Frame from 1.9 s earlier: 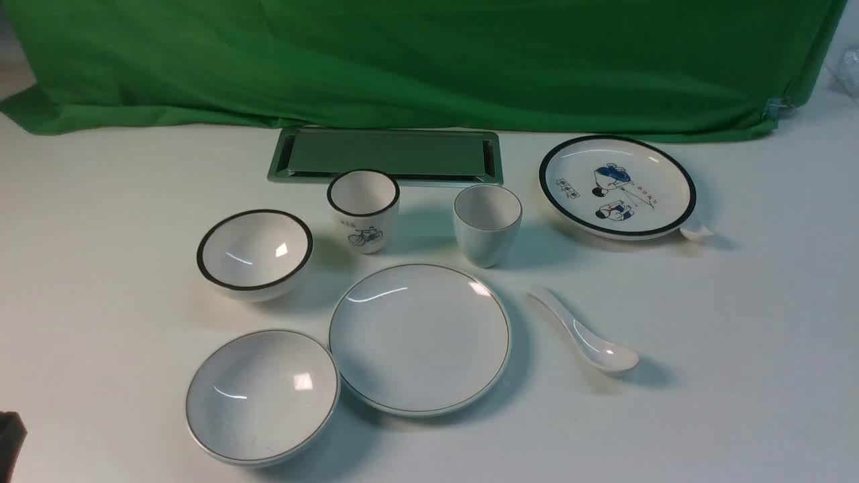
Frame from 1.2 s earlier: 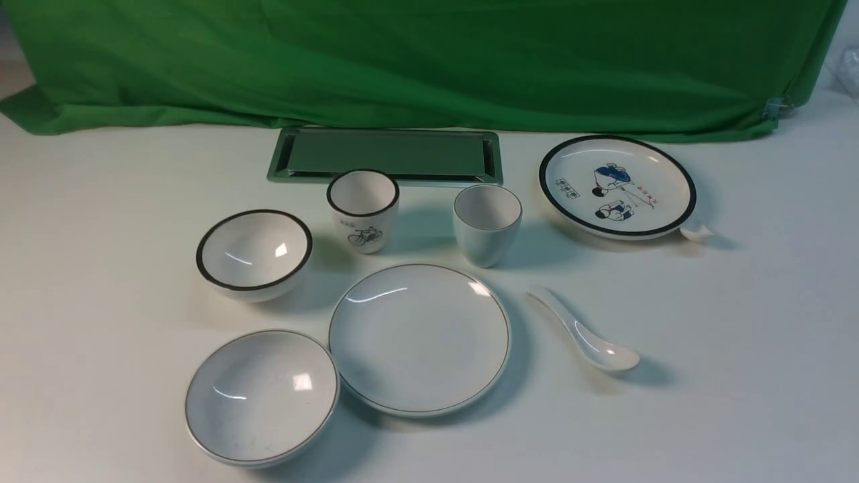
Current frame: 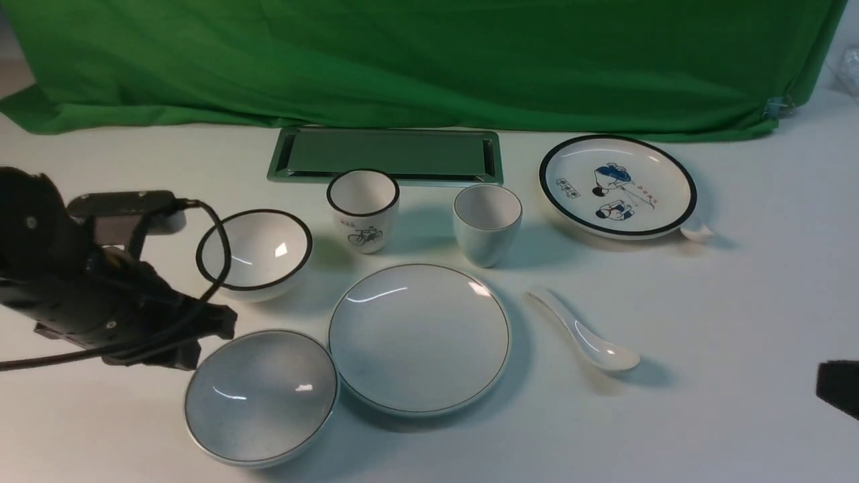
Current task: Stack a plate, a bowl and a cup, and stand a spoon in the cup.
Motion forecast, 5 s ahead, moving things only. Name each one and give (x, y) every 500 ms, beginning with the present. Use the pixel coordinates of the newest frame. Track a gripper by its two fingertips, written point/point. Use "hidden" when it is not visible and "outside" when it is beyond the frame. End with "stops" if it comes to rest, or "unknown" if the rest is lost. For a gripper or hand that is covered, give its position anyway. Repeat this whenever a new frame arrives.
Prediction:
white bowl with thin rim: (262, 398) (265, 395) (311, 353) (387, 297) (413, 309) (420, 312) stops
plain white cup: (487, 225) (487, 225) (487, 225) (489, 210) (493, 173) (465, 247) (427, 294) (419, 301) stops
white ceramic spoon: (587, 334) (587, 334) (587, 334) (587, 334) (587, 334) (587, 334) (587, 334) (587, 334) (587, 334) (503, 218) (424, 187)
robot's left gripper: (187, 353)/(194, 353) (182, 384)/(231, 382) (222, 318)/(226, 317) (362, 308)/(366, 308) (363, 310)/(384, 309) (283, 262)/(324, 268) (158, 222)/(159, 222) (156, 220)/(156, 220) (159, 219)/(160, 219) (179, 211)/(180, 211) (174, 204)/(174, 204)
robot's right gripper: (829, 374)/(833, 374) (652, 222)/(670, 219) (533, 173)/(563, 170) (499, 210)/(537, 206) (516, 176)/(522, 175) (504, 202)/(510, 199) (437, 264)/(451, 256) (541, 209)/(576, 187) (530, 322)/(567, 298) (489, 144)/(504, 139) (390, 153)/(408, 145)

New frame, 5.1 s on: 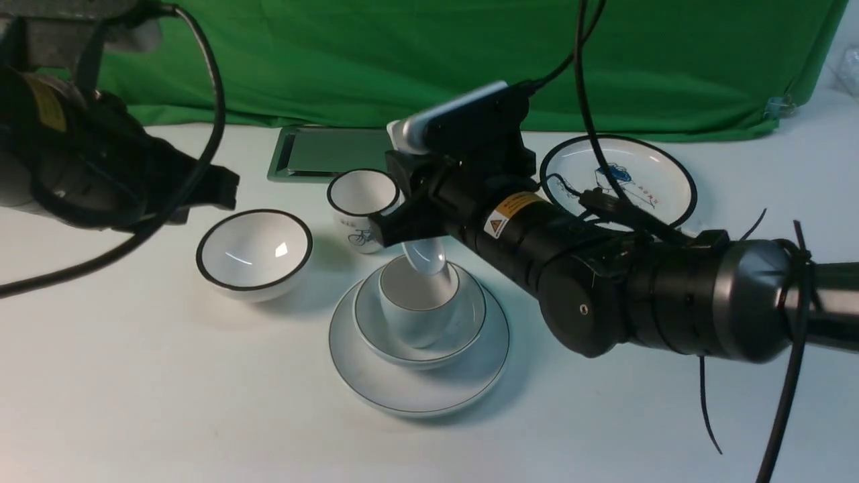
white ceramic spoon: (416, 203) (412, 246) (409, 258) stops
robot's left gripper: (175, 202)/(175, 202) (175, 201)/(175, 201) (145, 187)/(145, 187) outside outside outside outside stops
robot's right gripper: (390, 155)/(407, 148) (380, 187)/(405, 176) (601, 116)/(607, 113) outside outside outside outside outside outside stops

